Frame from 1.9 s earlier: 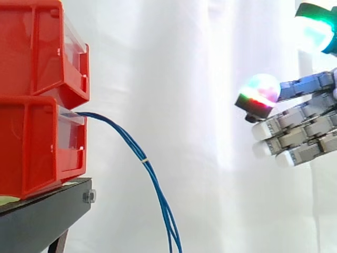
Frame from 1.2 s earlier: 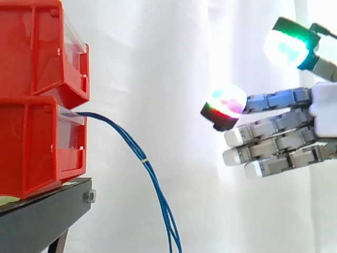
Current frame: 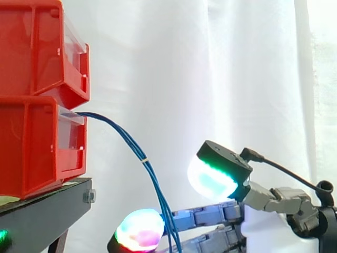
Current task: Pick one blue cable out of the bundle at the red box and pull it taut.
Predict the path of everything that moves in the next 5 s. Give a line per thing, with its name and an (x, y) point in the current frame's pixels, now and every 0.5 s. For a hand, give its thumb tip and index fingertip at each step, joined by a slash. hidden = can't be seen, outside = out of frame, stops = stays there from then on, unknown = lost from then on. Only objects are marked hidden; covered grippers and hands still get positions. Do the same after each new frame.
blue cable with tape marker: (146, 160) (146, 160) (147, 160) (151, 159) (153, 158) (146, 160) (148, 161) (149, 161) (151, 161) (153, 161) (154, 161)
blue cable: (143, 161) (144, 160) (145, 160) (148, 159) (150, 158) (144, 161) (145, 161) (147, 162) (149, 162) (151, 162) (152, 162)
blue cable: (145, 161) (145, 160) (146, 160) (150, 160) (152, 159) (145, 161) (147, 161) (148, 161) (150, 162) (152, 162) (154, 162)
five-fingered robot hand: (196, 174)/(125, 228) (187, 161)/(115, 214) (179, 150)/(110, 198) (172, 146)/(120, 174) (173, 138)/(120, 170) (169, 149)/(119, 180) (167, 151)/(120, 179) (162, 164)/(128, 182) (163, 162)/(131, 182) (164, 160)/(135, 181) (165, 162)/(137, 182)

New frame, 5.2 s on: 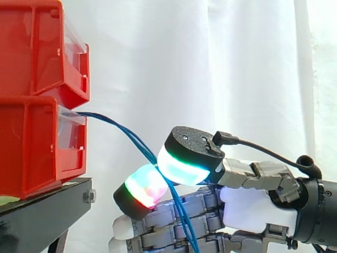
blue cable with tape marker: (154, 161) (155, 161) (151, 171) (164, 161) (178, 151) (184, 153) (183, 153) (182, 152) (177, 150) stops
blue cable: (153, 162) (153, 162) (147, 169) (160, 159) (172, 149) (172, 147) (171, 146) (171, 147) (171, 147) (172, 147) (175, 147)
blue cable: (154, 162) (154, 162) (150, 171) (163, 161) (176, 151) (182, 154) (180, 153) (178, 152) (175, 150) stops
five-fingered robot hand: (165, 163)/(138, 182) (159, 154)/(137, 176) (154, 163)/(136, 186) (160, 148)/(143, 172) (167, 132)/(150, 158) (165, 126)/(150, 158) (164, 123)/(151, 160) (166, 134)/(151, 159) (173, 145)/(152, 159) (171, 129)/(152, 158) (167, 129)/(155, 155)

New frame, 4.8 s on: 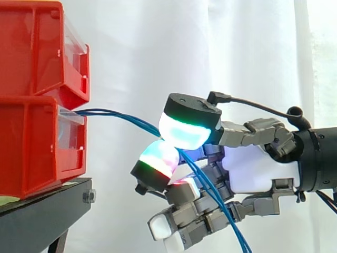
blue cable with tape marker: (176, 148) (179, 145) (183, 144) (188, 143) (192, 142) (192, 140) (190, 137) (187, 136) (185, 137) (187, 138) (182, 136)
blue cable: (174, 148) (177, 146) (180, 144) (184, 143) (187, 141) (186, 139) (181, 135) (180, 134) (182, 135) (183, 137) (179, 137)
blue cable: (175, 148) (178, 146) (181, 144) (185, 142) (188, 141) (189, 140) (187, 138) (184, 136) (184, 137) (185, 137) (180, 136)
five-fingered robot hand: (166, 130)/(154, 157) (168, 128)/(155, 152) (166, 123)/(155, 149) (164, 117)/(155, 146) (162, 112)/(154, 142) (164, 108)/(152, 139) (171, 116)/(151, 136) (173, 119)/(151, 136) (171, 116)/(151, 136) (171, 105)/(150, 137) (169, 115)/(150, 137)

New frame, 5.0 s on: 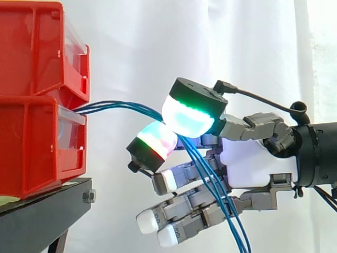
blue cable with tape marker: (182, 136) (185, 137) (185, 135) (200, 145) (205, 148) (199, 145) (199, 143) (193, 142) (188, 140) stops
blue cable: (179, 137) (179, 134) (183, 136) (187, 138) (188, 138) (187, 137) (188, 137) (183, 135) (178, 133) (169, 135) (146, 146)
blue cable: (180, 136) (184, 138) (184, 136) (192, 140) (194, 141) (191, 139) (190, 138) (186, 137) (182, 136) stops
five-fingered robot hand: (169, 115)/(150, 137) (181, 136)/(151, 136) (176, 122)/(151, 136) (173, 117)/(150, 137) (172, 116)/(150, 137) (172, 114)/(150, 136) (168, 105)/(149, 135) (167, 107)/(149, 135) (166, 109)/(149, 135) (170, 113)/(150, 135) (169, 100)/(149, 134)

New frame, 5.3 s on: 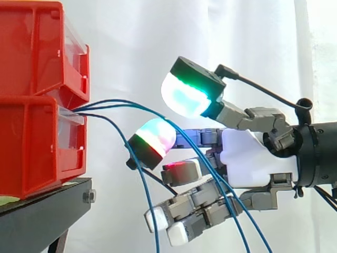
five-fingered robot hand: (168, 93)/(148, 134) (162, 102)/(151, 134) (163, 98)/(150, 136) (167, 100)/(148, 138) (172, 111)/(147, 139) (176, 126)/(147, 138) (176, 123)/(147, 138) (170, 109)/(146, 138) (164, 109)/(147, 138) (164, 111)/(147, 138) (166, 113)/(147, 139)

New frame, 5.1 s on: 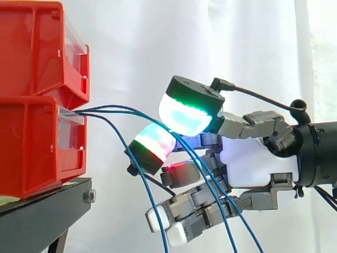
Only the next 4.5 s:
blue cable with tape marker: (184, 142) (190, 145) (193, 146) (194, 147) (188, 147) (185, 146) (183, 145) stops
blue cable: (176, 137) (176, 136) (177, 136) (159, 144) (147, 150) stops
five-fingered robot hand: (166, 113)/(147, 139) (164, 110)/(147, 138) (162, 108)/(147, 137) (167, 104)/(144, 139) (167, 111)/(143, 140) (162, 114)/(144, 140) (162, 113)/(143, 140) (173, 121)/(143, 140) (169, 112)/(143, 139) (165, 104)/(143, 139)

